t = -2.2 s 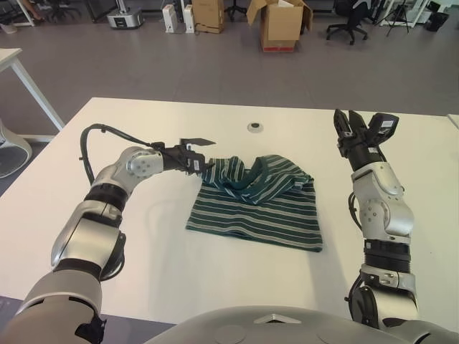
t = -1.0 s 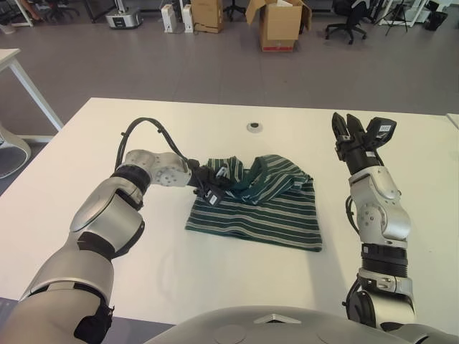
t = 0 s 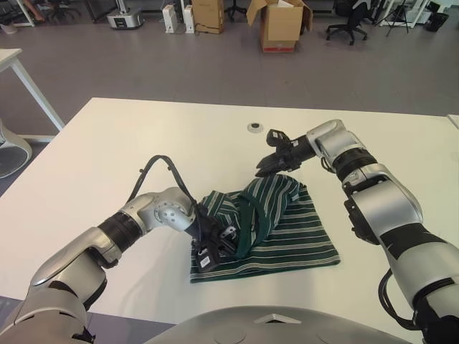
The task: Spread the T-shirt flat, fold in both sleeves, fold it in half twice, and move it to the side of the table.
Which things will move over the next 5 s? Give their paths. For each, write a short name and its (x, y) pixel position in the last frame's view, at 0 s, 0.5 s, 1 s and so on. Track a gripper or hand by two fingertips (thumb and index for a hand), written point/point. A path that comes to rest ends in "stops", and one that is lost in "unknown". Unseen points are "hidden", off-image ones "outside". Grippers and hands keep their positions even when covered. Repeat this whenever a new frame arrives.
green striped T-shirt: (264, 232) (273, 241) (281, 251) (287, 250) (280, 210) (273, 171) (278, 81) (290, 80) (290, 120) (277, 174) (264, 228)
left gripper: (239, 249)/(237, 253) (238, 251)/(236, 255) (237, 254)/(235, 257) (239, 239)/(237, 242) (250, 159)/(249, 163) (261, 79)/(261, 83) outside outside outside outside (241, 135)/(235, 131)
right gripper: (255, 176)/(256, 167) (264, 191)/(264, 185) (272, 207)/(272, 202) (283, 206)/(284, 203) (310, 138)/(311, 134) (336, 70)/(337, 66) outside outside outside outside (299, 133)/(295, 123)

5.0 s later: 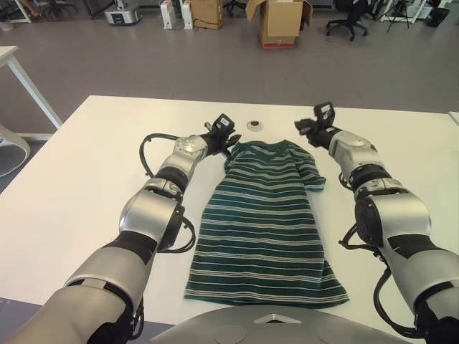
green striped T-shirt: (264, 228) (276, 226) (288, 225) (310, 233) (332, 246) (332, 246) (331, 245) (321, 238) (315, 233) stops
white VR controller: hidden hidden hidden hidden hidden hidden (138, 85) hidden hidden hidden (11, 254)
left gripper: (241, 135)/(235, 131) (233, 128)/(225, 121) (224, 120)/(216, 111) (225, 122)/(217, 110) (245, 156)/(241, 143) (262, 191)/(262, 178) (268, 182)/(267, 181) (257, 148)/(255, 159) (243, 153)/(242, 156) (237, 195)/(236, 180) (246, 183)/(245, 174)
right gripper: (299, 133)/(295, 123) (294, 154)/(291, 144) (289, 175)/(287, 165) (304, 213)/(303, 204) (328, 250)/(326, 242) (322, 247)/(320, 239) (321, 245)/(319, 237) (306, 241)/(303, 232) (294, 238)/(292, 229) stops
human hand: outside outside outside outside outside outside (235, 63)/(215, 28) outside outside outside (49, 166)/(72, 97)

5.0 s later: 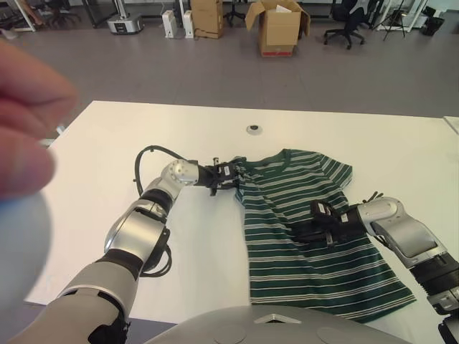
green striped T-shirt: (316, 234) (300, 225) (293, 221) (289, 223) (288, 224) (283, 225) (250, 235) stops
left gripper: (245, 185)/(245, 173) (216, 178)/(215, 180) (231, 194)/(230, 185) (230, 234)/(235, 219) (229, 251)/(236, 235) (225, 259)/(233, 242) (175, 268)/(186, 256) (175, 224)/(181, 216) (176, 179)/(175, 176) (190, 170)/(189, 168) (206, 165)/(204, 163)
right gripper: (291, 238)/(289, 229) (282, 218)/(281, 211) (298, 168)/(300, 163) (310, 155)/(312, 151) (309, 160)/(311, 156) (306, 165)/(308, 161) (309, 165)/(312, 161) (328, 159)/(331, 155) (347, 152)/(349, 149) (346, 153)/(348, 151) (343, 154)/(345, 152)

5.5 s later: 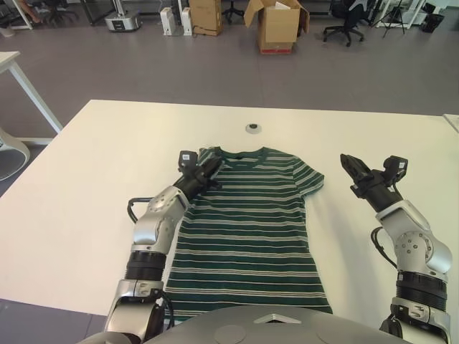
green striped T-shirt: (248, 236) (248, 236) (248, 236) (252, 235) (270, 226) (270, 226) (270, 227) (270, 227) (266, 228) (255, 236) (233, 257)
left gripper: (222, 159)/(220, 157) (211, 141)/(208, 141) (199, 124)/(197, 124) (191, 110)/(188, 112) (196, 113)/(193, 115) (196, 158)/(192, 166) (197, 203)/(191, 218) (199, 242)/(193, 260) (208, 254)/(205, 263) (197, 285)/(195, 288) (154, 343)/(151, 343)
right gripper: (341, 156)/(342, 154) (334, 165)/(336, 163) (328, 173)/(330, 171) (320, 175)/(322, 172) (304, 149)/(306, 146) (318, 181)/(322, 186) (331, 213)/(338, 226) (339, 243)/(347, 261) (325, 266)/(329, 276) (317, 280)/(318, 285) (318, 279)/(320, 285)

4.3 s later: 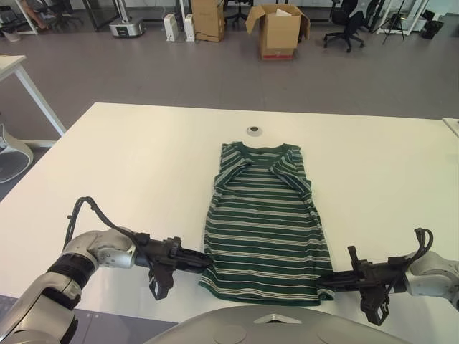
green striped T-shirt: (264, 228) (242, 248) (232, 241) (231, 214) (222, 201) (217, 199) (237, 208) (242, 211) (243, 214) (245, 222) (244, 240)
left gripper: (214, 262)/(212, 266) (171, 320)/(168, 322) (162, 297)/(160, 298) (176, 219)/(175, 221) (167, 172)/(163, 172) (186, 185)/(183, 178) (243, 202)/(241, 191) (203, 204)/(201, 217) (207, 221)/(204, 237) (222, 243)/(220, 248) (220, 265)/(218, 270)
right gripper: (316, 280)/(318, 285) (318, 280)/(319, 285) (301, 244)/(302, 248) (273, 184)/(273, 187) (258, 156)/(261, 154) (244, 199)/(248, 191) (251, 169)/(256, 162) (295, 208)/(297, 193) (292, 225)/(294, 240) (276, 239)/(278, 244) (284, 247)/(286, 252)

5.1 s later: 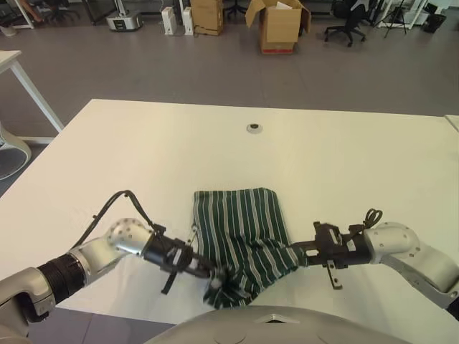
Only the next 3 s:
green striped T-shirt: (244, 244) (242, 197) (230, 183) (203, 172) (154, 174) (81, 193) (76, 194)
left gripper: (219, 269)/(217, 274) (209, 183)/(209, 186) (201, 153)/(199, 154) (197, 156)/(194, 153) (196, 139)/(192, 136) (198, 81)/(191, 82) (213, 86)/(205, 87)
right gripper: (286, 249)/(288, 254) (281, 191)/(281, 196) (291, 170)/(293, 170) (296, 157)/(299, 156) (314, 133)/(319, 132) (350, 86)/(361, 88) (342, 95)/(355, 97)

